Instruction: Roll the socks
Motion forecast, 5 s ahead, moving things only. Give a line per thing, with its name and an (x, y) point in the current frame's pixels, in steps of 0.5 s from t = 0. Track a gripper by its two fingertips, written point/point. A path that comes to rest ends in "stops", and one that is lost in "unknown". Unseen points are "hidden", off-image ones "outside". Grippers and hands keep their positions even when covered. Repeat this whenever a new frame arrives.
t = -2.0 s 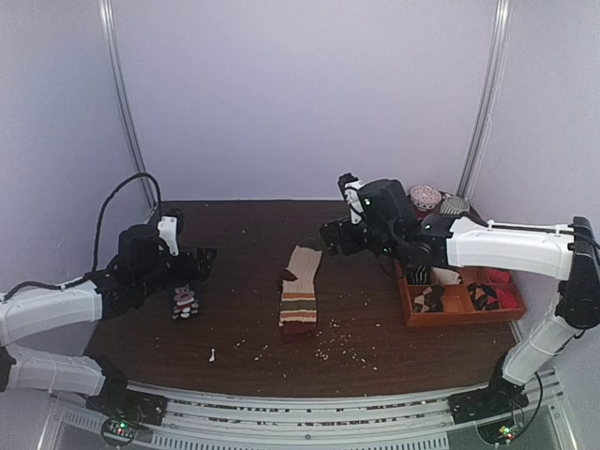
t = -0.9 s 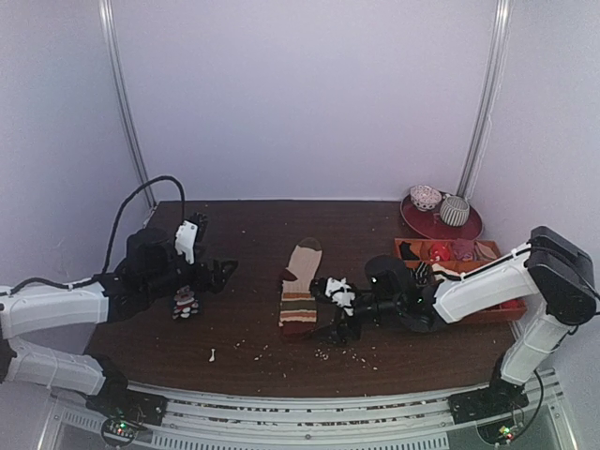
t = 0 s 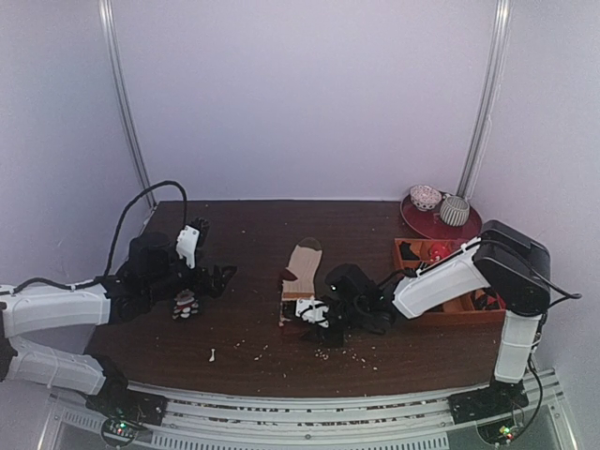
left gripper: (237, 268)/(234, 267) (250, 301)/(247, 300) (274, 341)/(270, 336) (292, 338)/(286, 331) (297, 344)/(290, 335) (300, 334)/(296, 331) stops
right gripper: (301, 338)/(306, 332) (304, 333)/(307, 328) (303, 330)/(306, 326) (303, 330)/(306, 326) (303, 330)/(306, 326) (308, 329)/(309, 325) (317, 332)/(317, 325) (314, 338)/(315, 329) (307, 336)/(308, 328) stops

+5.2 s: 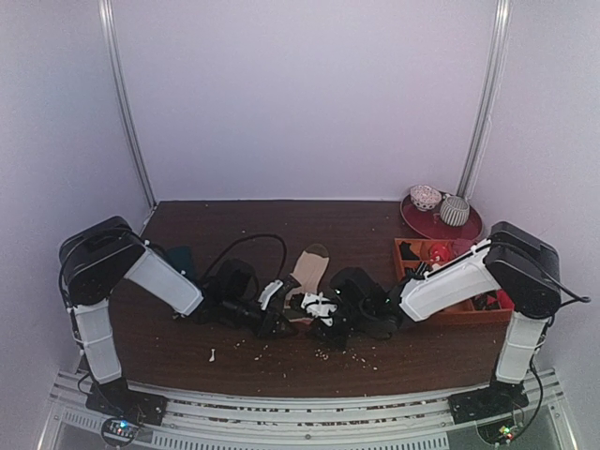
left gripper: (298, 333)/(295, 330) (292, 334)/(286, 326) (286, 324)/(283, 320) (293, 319)/(289, 314) (295, 338)/(288, 332) (298, 340)/(290, 333) (299, 335)/(293, 329) (299, 330)/(296, 326) (299, 327)/(296, 323) stops
right gripper: (306, 335)/(308, 328) (313, 327)/(315, 322) (315, 322)/(317, 317) (311, 323)/(313, 318) (307, 326)/(310, 321) (307, 325)/(309, 321) (307, 326)/(309, 321) (307, 326)/(309, 321) (312, 330)/(315, 323) (314, 334)/(317, 326) (306, 334)/(309, 327)

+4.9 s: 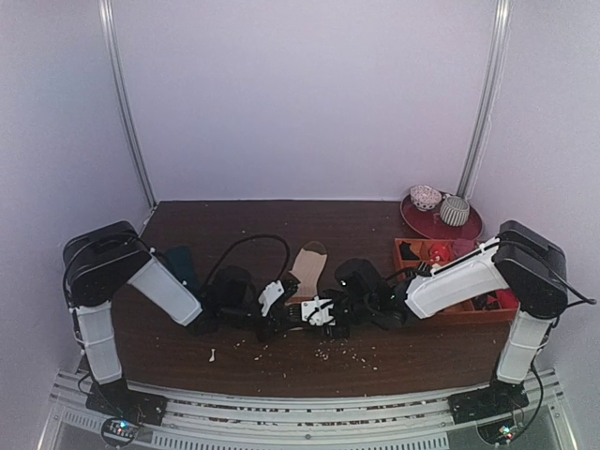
beige striped socks: (305, 286) (305, 286) (304, 292) (308, 305) (309, 307) stops
left gripper: (299, 324)/(296, 322) (299, 324)/(296, 322) (293, 330)/(291, 326) (287, 336)/(287, 331) (290, 350)/(286, 341) (297, 354)/(291, 344) (292, 351)/(285, 343) (299, 349)/(293, 341) (301, 346)/(297, 341) (303, 347)/(301, 343) (305, 348)/(302, 344)
right gripper: (307, 334)/(309, 326) (305, 336)/(308, 328) (304, 336)/(306, 330) (308, 344)/(308, 339) (309, 345)/(308, 341) (309, 345)/(308, 341) (310, 345)/(309, 341) (311, 345)/(310, 341) (312, 345)/(311, 341) (321, 344)/(322, 338) (326, 348)/(329, 340)

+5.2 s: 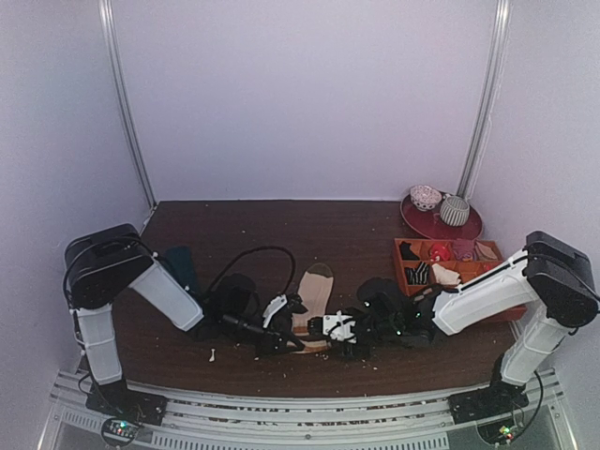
left gripper: (305, 348)/(302, 344) (295, 345)/(293, 341) (293, 345)/(289, 338) (300, 348)/(294, 337) (303, 346)/(297, 337) (306, 344)/(302, 338) (307, 343)/(305, 339) (307, 344)/(304, 340) (292, 350)/(290, 345) (285, 356)/(281, 348) (292, 355)/(287, 347)
right gripper: (326, 351)/(329, 342) (319, 349)/(322, 342) (315, 347)/(317, 341) (316, 344)/(316, 339) (317, 343)/(316, 338) (326, 344)/(328, 338) (330, 347)/(334, 340) (319, 350)/(323, 343) (316, 348)/(319, 341) (312, 347)/(313, 342) (308, 349)/(307, 344)

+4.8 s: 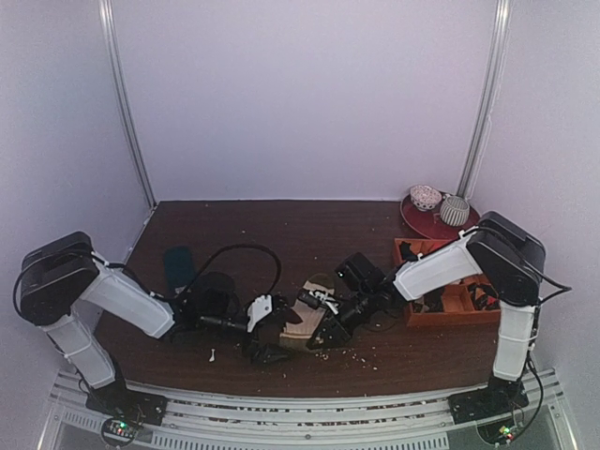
left gripper: (291, 355)/(285, 348) (294, 355)/(288, 346) (302, 345)/(298, 339) (307, 341)/(304, 337) (305, 340)/(302, 336) (301, 342)/(298, 337) (289, 346)/(283, 337) (293, 348)/(284, 340) (293, 350)/(285, 340) (293, 348)/(284, 335) (294, 341)/(290, 336)
right gripper: (308, 349)/(307, 344) (308, 349)/(307, 344) (315, 347)/(315, 342) (326, 348)/(328, 341) (323, 352)/(327, 344) (316, 350)/(320, 342) (311, 345)/(313, 340) (303, 347)/(302, 342) (305, 346)/(303, 342) (306, 346)/(304, 341) (314, 345)/(313, 340)

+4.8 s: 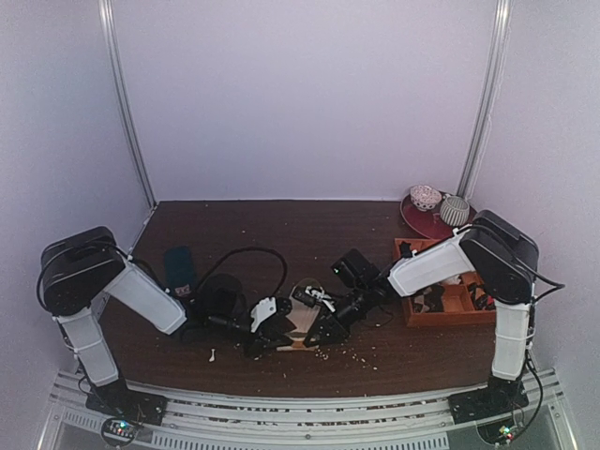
left gripper: (293, 343)/(290, 338) (294, 338)/(292, 334) (288, 334)/(286, 330) (285, 332)/(283, 328) (284, 334)/(281, 330) (286, 330)/(284, 325) (285, 345)/(282, 330) (292, 346)/(289, 333) (299, 339)/(298, 334) (295, 333)/(293, 328) (295, 333)/(293, 327)
right gripper: (306, 346)/(304, 341) (325, 344)/(325, 338) (309, 348)/(312, 340) (296, 350)/(300, 342) (294, 341)/(298, 335) (296, 344)/(296, 339) (298, 345)/(296, 341) (308, 345)/(307, 340) (320, 347)/(321, 341) (315, 354)/(320, 346) (307, 348)/(311, 340)

